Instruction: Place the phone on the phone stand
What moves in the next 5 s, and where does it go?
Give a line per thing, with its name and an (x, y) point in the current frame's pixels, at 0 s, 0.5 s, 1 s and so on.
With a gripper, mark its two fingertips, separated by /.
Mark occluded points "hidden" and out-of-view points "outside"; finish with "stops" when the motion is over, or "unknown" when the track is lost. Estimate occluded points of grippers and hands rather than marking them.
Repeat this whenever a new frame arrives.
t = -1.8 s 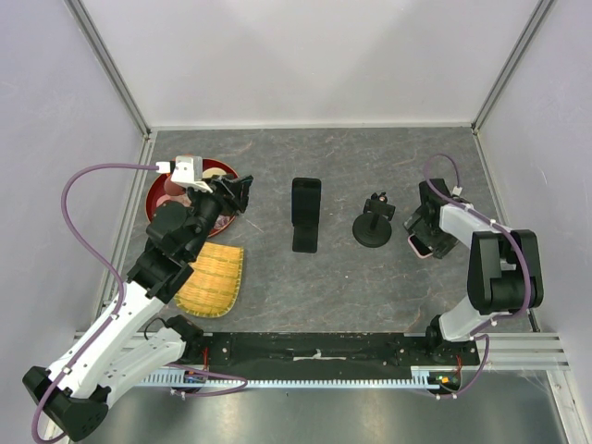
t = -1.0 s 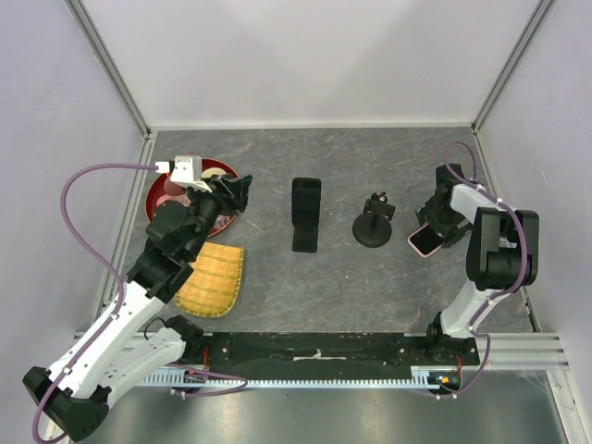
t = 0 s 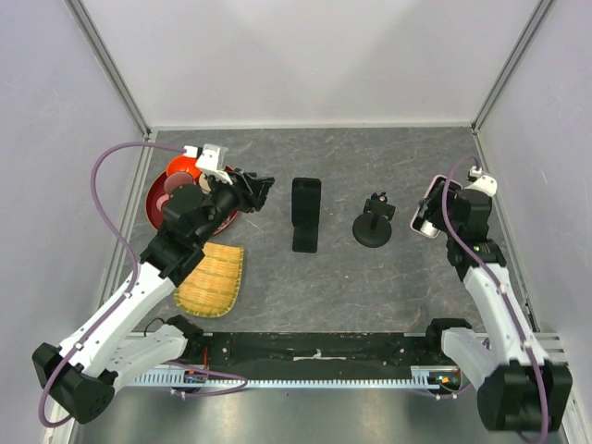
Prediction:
phone in pink case: (435, 206) (405, 182) (345, 221) (332, 228) (320, 228) (314, 222) (295, 209) (301, 209) (312, 222) (315, 226) (315, 228)
robot's left gripper: (258, 174)/(273, 177) (297, 184)/(307, 192) (281, 176)/(293, 190) (318, 200)/(326, 212) (328, 218)/(330, 220) (319, 215)/(319, 216) (288, 197)/(289, 197) (288, 198)/(288, 199) (299, 211)/(299, 212) (299, 215)/(299, 216) (299, 216)/(299, 217)
robot's right gripper: (426, 203)/(448, 213) (392, 187)/(415, 178) (340, 232)/(356, 212) (335, 240)/(352, 217) (326, 244)/(342, 219) (325, 242)/(353, 218) (332, 226)/(359, 226) (330, 222)/(349, 213) (333, 231)/(338, 219) (330, 235)/(331, 227) (331, 237)/(330, 230)

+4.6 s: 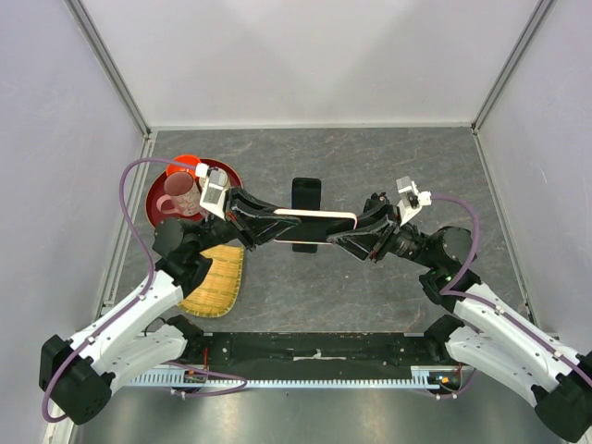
phone in pink case: (315, 227) (315, 228) (313, 225) (315, 229) (317, 238) (323, 253) (324, 247) (325, 244) (323, 244) (332, 247) (409, 240)
robot's left gripper: (299, 215)/(299, 216) (299, 216)/(299, 217) (297, 213)/(297, 214) (299, 208)/(299, 217) (308, 200)/(309, 223) (325, 242)/(316, 260) (327, 244)/(327, 244) (326, 241)/(326, 241) (326, 241)/(326, 241) (325, 216)/(326, 233) (331, 211)/(339, 223)
robot's right gripper: (328, 236)/(329, 228) (331, 235)/(331, 230) (327, 230)/(327, 225) (330, 227)/(330, 225) (334, 237)/(335, 235) (337, 251)/(338, 249) (337, 247)/(341, 236) (334, 239)/(338, 228) (331, 231)/(333, 226) (336, 235)/(337, 232) (427, 221)/(430, 220)

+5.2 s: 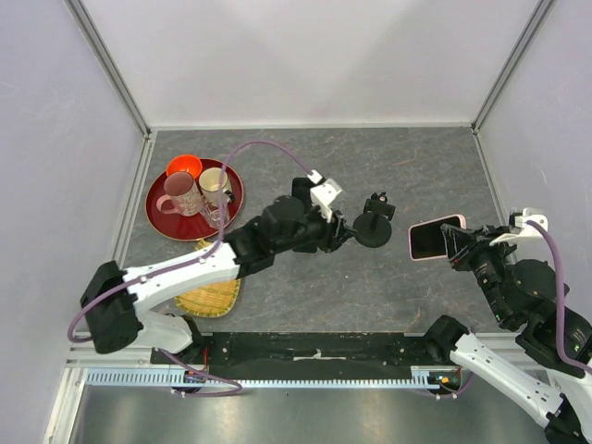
phone in pink case: (438, 238) (448, 245) (438, 249) (417, 251) (399, 255) (390, 258) (383, 259) (365, 258) (334, 258) (333, 254) (337, 253)
black round-base phone stand: (374, 223) (374, 223) (374, 223) (365, 244) (359, 258) (357, 261) (357, 261) stops
robot's left gripper: (347, 222)/(355, 230) (359, 211)/(367, 216) (367, 204)/(372, 207) (363, 211)/(363, 211) (349, 236)/(350, 238) (346, 237)/(351, 243) (350, 237)/(351, 238) (349, 238)/(350, 239) stops
robot's right gripper: (445, 224)/(448, 224) (455, 231)/(458, 231) (443, 235)/(446, 234) (411, 235)/(414, 233) (396, 240)/(398, 238) (388, 244)/(390, 242) (385, 246)/(387, 244) (358, 248)/(359, 246) (329, 248)/(329, 245) (328, 245)/(328, 242) (335, 244)/(336, 241)

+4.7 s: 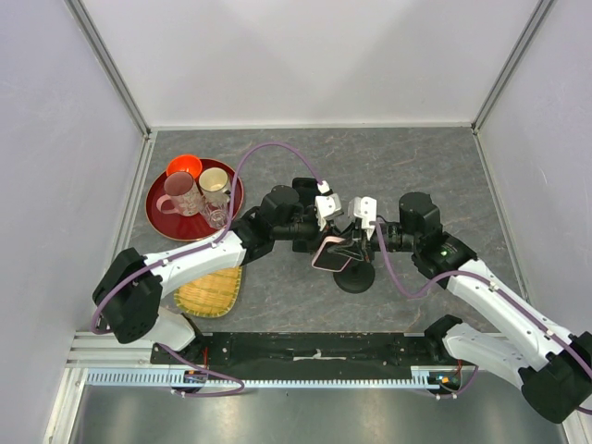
phone in pink case: (333, 253) (341, 252) (339, 245) (348, 243) (351, 240) (375, 233) (406, 223) (424, 219) (420, 223) (414, 226) (383, 240)
black round-base phone stand: (353, 266) (354, 263) (353, 259) (354, 255) (361, 251) (364, 250) (364, 250) (364, 250) (364, 250) (364, 250) (358, 254)
robot's left gripper: (345, 239)/(345, 240) (345, 240)/(345, 241) (343, 236)/(343, 237) (338, 236)/(338, 237) (337, 229)/(337, 231) (331, 211)/(338, 221) (349, 224)/(359, 238) (348, 225)/(356, 234) (349, 221)/(356, 229) (354, 222)/(355, 223) (347, 225)/(347, 225)
robot's right gripper: (330, 245)/(330, 242) (336, 244)/(336, 241) (334, 237)/(335, 234) (342, 237)/(342, 234) (345, 232)/(346, 229) (353, 204)/(355, 201) (432, 195)/(436, 193) (427, 202)/(431, 200) (421, 207)/(424, 205) (417, 210)/(420, 208) (374, 238)/(376, 235)

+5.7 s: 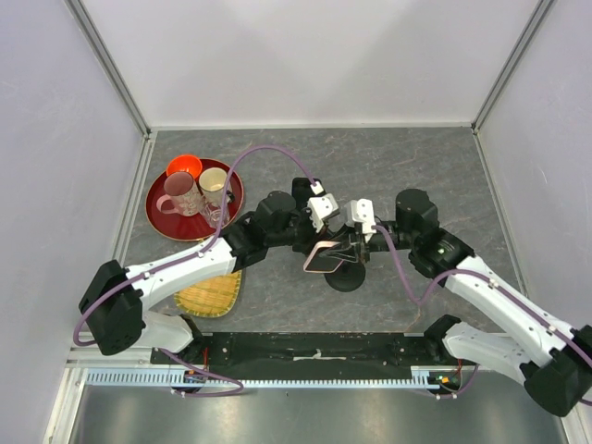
phone in pink case: (325, 257) (323, 257) (324, 255) (328, 252) (334, 248) (342, 241) (336, 240) (334, 241) (339, 240) (351, 236) (361, 236)
black round-base phone stand: (344, 265) (344, 265) (344, 265) (344, 263) (344, 258) (340, 255) (338, 254) (336, 256) (341, 254) (350, 250) (351, 250)
robot's left gripper: (335, 237)/(335, 237) (334, 238)/(334, 238) (334, 238)/(334, 238) (335, 239)/(335, 239) (328, 230)/(328, 230) (328, 229)/(328, 229) (322, 229)/(322, 229) (318, 235)/(318, 235) (277, 236)/(288, 242) (294, 235)/(306, 242) (301, 203)/(312, 209)
robot's right gripper: (320, 251)/(319, 248) (316, 252)/(316, 249) (315, 252)/(315, 249) (322, 246)/(322, 243) (331, 240)/(332, 237) (348, 228)/(351, 227) (340, 226)/(342, 224) (335, 229)/(338, 227) (347, 221)/(350, 220) (361, 239)/(384, 227) (372, 232)/(403, 221)

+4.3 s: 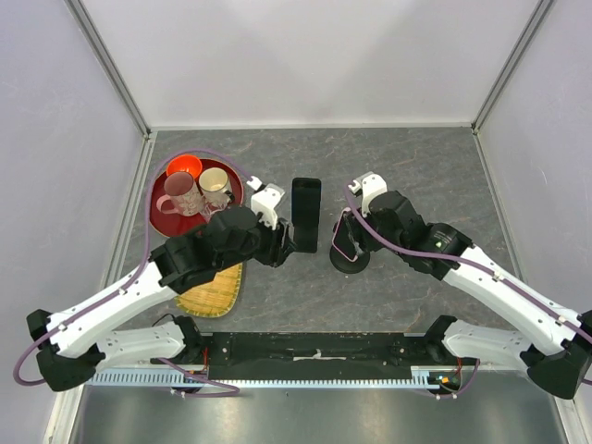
phone in pink case: (347, 236) (361, 236) (361, 236) (358, 237) hidden (364, 237) (366, 239) (365, 238) (365, 234) (383, 237) (389, 239)
black round-base phone stand: (350, 250) (351, 250) (351, 250) (351, 250) (355, 251) (367, 254) (367, 254) (367, 254) (367, 254) (375, 252) (375, 252)
robot's left gripper: (283, 238)/(295, 245) (304, 219)/(315, 226) (292, 196)/(304, 203) (281, 203)/(292, 209) (280, 201)/(290, 207) (280, 201)/(290, 206) (288, 206)/(297, 213) (313, 225)/(318, 232) stops
robot's right gripper: (353, 235)/(373, 224) (381, 231)/(408, 222) (358, 230)/(391, 221) (344, 234)/(379, 228) (351, 228)/(380, 226) (372, 193)/(372, 193) (359, 199)/(379, 193) (358, 238)/(382, 226) (375, 247)/(404, 239) (411, 233)/(435, 235) (383, 239)/(417, 232)

